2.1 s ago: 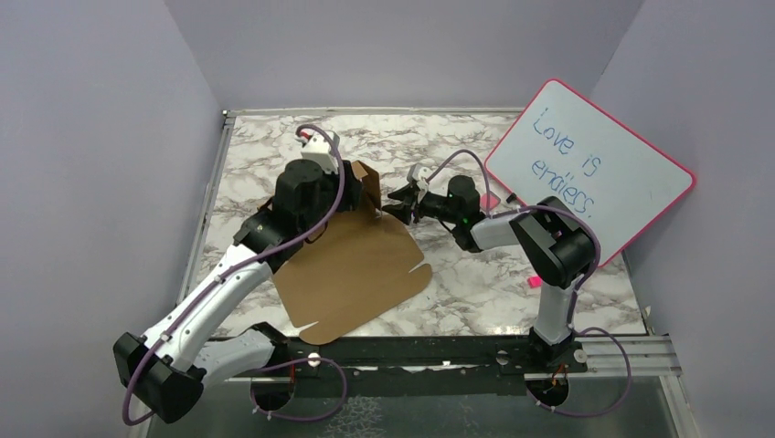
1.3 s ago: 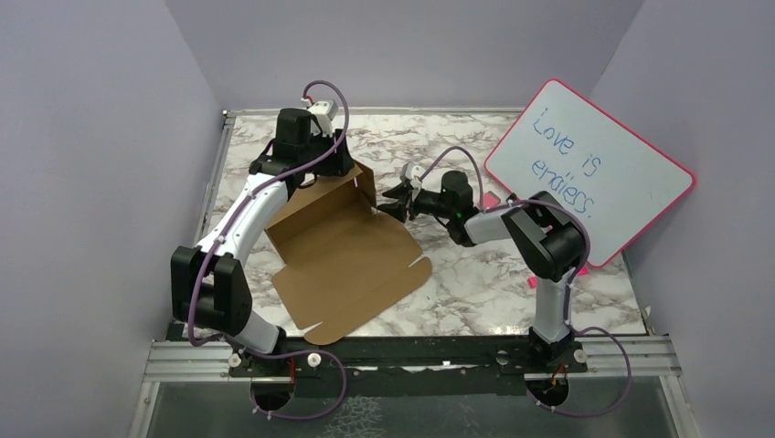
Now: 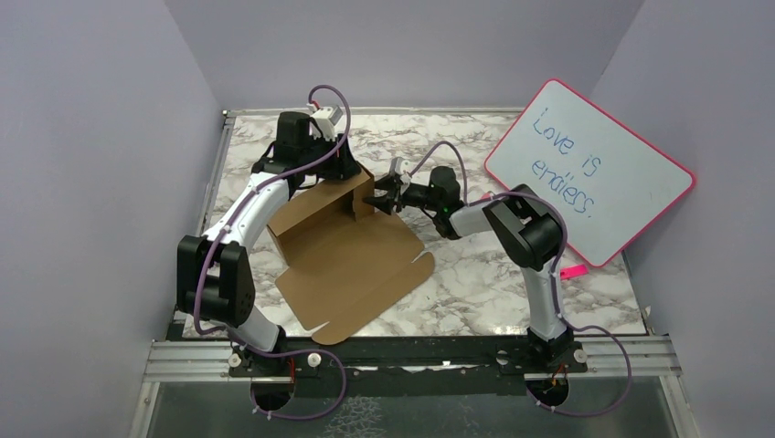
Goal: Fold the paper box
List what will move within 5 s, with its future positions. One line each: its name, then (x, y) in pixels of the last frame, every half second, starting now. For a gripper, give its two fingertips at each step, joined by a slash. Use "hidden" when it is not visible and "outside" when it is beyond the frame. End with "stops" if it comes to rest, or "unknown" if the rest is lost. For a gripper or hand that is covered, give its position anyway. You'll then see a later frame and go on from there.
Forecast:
brown cardboard box: (349, 253) (344, 257) (343, 258) (355, 260) (373, 265) (380, 267) (380, 267) (381, 267) (383, 264) stops
robot's left gripper: (348, 167)/(360, 169) (343, 170)/(358, 171) (348, 172)/(361, 172) (355, 174)/(367, 174) (360, 178)/(372, 177) (362, 183)/(375, 182) (368, 189)/(379, 187) (368, 189)/(379, 187) (373, 190)/(385, 189) stops
robot's right gripper: (362, 200)/(366, 188) (357, 203)/(360, 191) (356, 199)/(359, 190) (364, 194)/(366, 189) (380, 200)/(382, 197) (393, 205)/(397, 202) (389, 208)/(395, 202) (387, 201)/(390, 197) (392, 195)/(395, 193) (396, 188)/(399, 186) (396, 188)/(409, 182)

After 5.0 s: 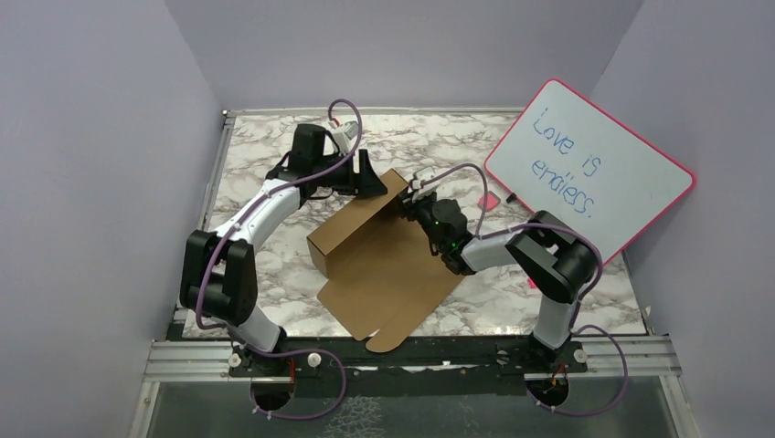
brown cardboard box: (386, 260) (385, 259) (385, 259) (385, 259) (385, 259) (392, 250) (393, 231) (378, 221) (380, 223) stops
robot's left gripper: (370, 187)/(386, 189) (336, 167)/(366, 178) (356, 190)/(386, 210) (356, 195)/(383, 216) (355, 196)/(368, 211) (352, 193)/(353, 194) (335, 188)/(336, 188) (336, 217)/(336, 217) (329, 207)/(347, 205) (280, 167)/(315, 167) (256, 176)/(292, 174)
robot's right gripper: (396, 188)/(410, 182) (412, 197)/(438, 187) (439, 210)/(471, 206) (460, 213)/(493, 215) (467, 211)/(501, 215) (473, 210)/(507, 214) (476, 184)/(512, 180) (431, 185)/(466, 171) (407, 181)/(440, 161) (375, 183)/(407, 163) (392, 174)/(405, 166)

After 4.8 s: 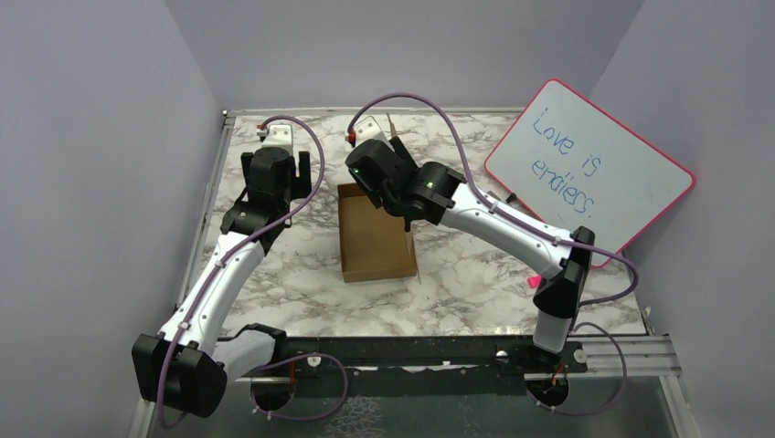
brown cardboard box: (380, 223) (394, 226) (397, 209) (388, 213) (386, 215) (386, 215) (386, 215) (386, 215) (386, 213) stops
robot's left gripper: (263, 176)/(298, 176) (257, 175)/(292, 174) (257, 172)/(294, 173) (267, 173)/(304, 182) (280, 172)/(312, 186) (280, 156)/(311, 172) (296, 157)/(319, 177) (307, 159)/(322, 178) (317, 164)/(325, 177) (322, 172)/(323, 173) (323, 172)/(324, 172)
robot's right gripper: (381, 183)/(404, 168) (398, 169)/(398, 169) (398, 153)/(398, 153) (384, 164)/(384, 164) (383, 172)/(384, 159) (423, 174)/(433, 144) (451, 175)/(461, 153) (448, 176)/(454, 161) (450, 175)/(452, 168) stops

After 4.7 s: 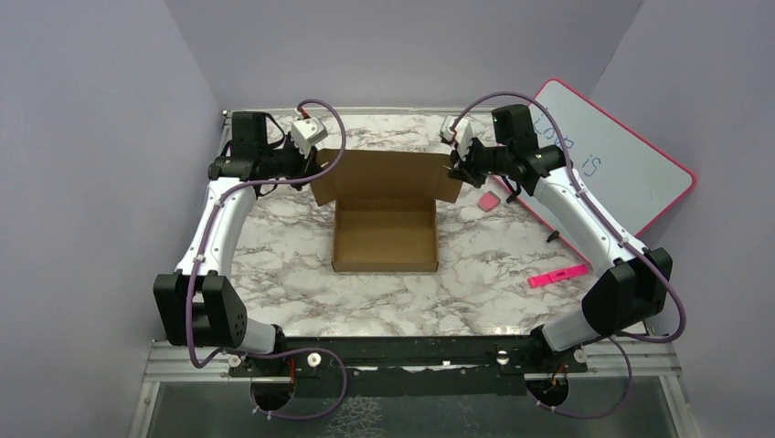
brown cardboard box: (385, 208) (384, 208) (383, 207) (383, 204) (382, 196) (380, 192) (378, 199) (378, 209) (377, 219) stops
robot's left gripper: (325, 171)/(325, 171) (320, 173)/(320, 173) (327, 172)/(327, 172) (332, 169)/(332, 169) (327, 162)/(329, 162) (326, 162)/(328, 162) (326, 171)/(329, 170) (323, 199)/(331, 197) (308, 215)/(335, 211) (278, 197)/(314, 196) (301, 165)/(334, 168)
robot's right gripper: (449, 174)/(449, 174) (445, 173)/(445, 173) (440, 174)/(440, 173) (440, 172)/(440, 172) (432, 158)/(432, 158) (428, 156)/(428, 156) (428, 167)/(429, 167) (428, 191)/(434, 192) (426, 210)/(444, 209) (440, 199)/(466, 193) (416, 176)/(443, 168)

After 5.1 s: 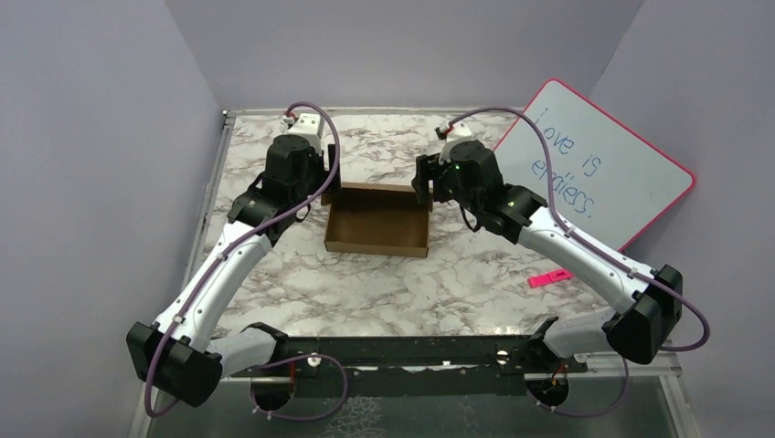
brown cardboard box: (377, 219) (379, 221) (381, 226) (383, 233) (383, 234) (387, 232) (390, 230) stops
robot's left gripper: (305, 168)/(337, 172) (321, 207)/(345, 211) (330, 240)/(347, 242) (328, 240)/(346, 240) (327, 244)/(344, 241) (333, 244)/(346, 242) (337, 236)/(350, 233) (309, 202)/(342, 199) (292, 194)/(330, 199) (266, 197)/(306, 197) (261, 197)/(301, 196)
robot's right gripper: (414, 181)/(440, 173) (421, 214)/(443, 207) (427, 234)/(447, 228) (428, 235)/(447, 230) (424, 235)/(442, 231) (425, 240)/(440, 238) (429, 241)/(448, 236) (420, 232)/(442, 217) (389, 278)/(401, 249) (391, 276)/(397, 250) (391, 263)/(394, 251)

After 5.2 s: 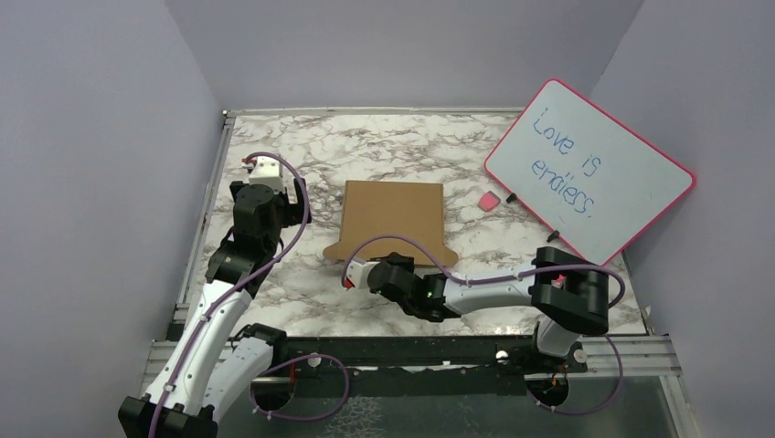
brown cardboard box: (392, 225) (395, 229) (386, 240) (377, 252) (378, 243) (378, 239) (378, 238) (378, 238) (384, 234) (383, 232) (384, 220)
robot's left gripper: (261, 197)/(301, 196) (261, 196)/(301, 195) (251, 178)/(295, 177) (253, 189)/(297, 191) (259, 196)/(301, 199) (271, 200)/(311, 209) (284, 200)/(320, 213) (293, 196)/(324, 209) (301, 195)/(325, 207) (315, 201)/(322, 205) (323, 201)/(323, 201)
robot's right gripper: (391, 257)/(392, 253) (394, 254)/(394, 253) (385, 247)/(385, 246) (386, 246)/(386, 246) (381, 214)/(382, 212) (388, 227)/(396, 201) (427, 232)/(446, 210) (441, 236)/(452, 226) (455, 223)/(455, 223) (455, 219)/(455, 219) (449, 212)/(449, 212)

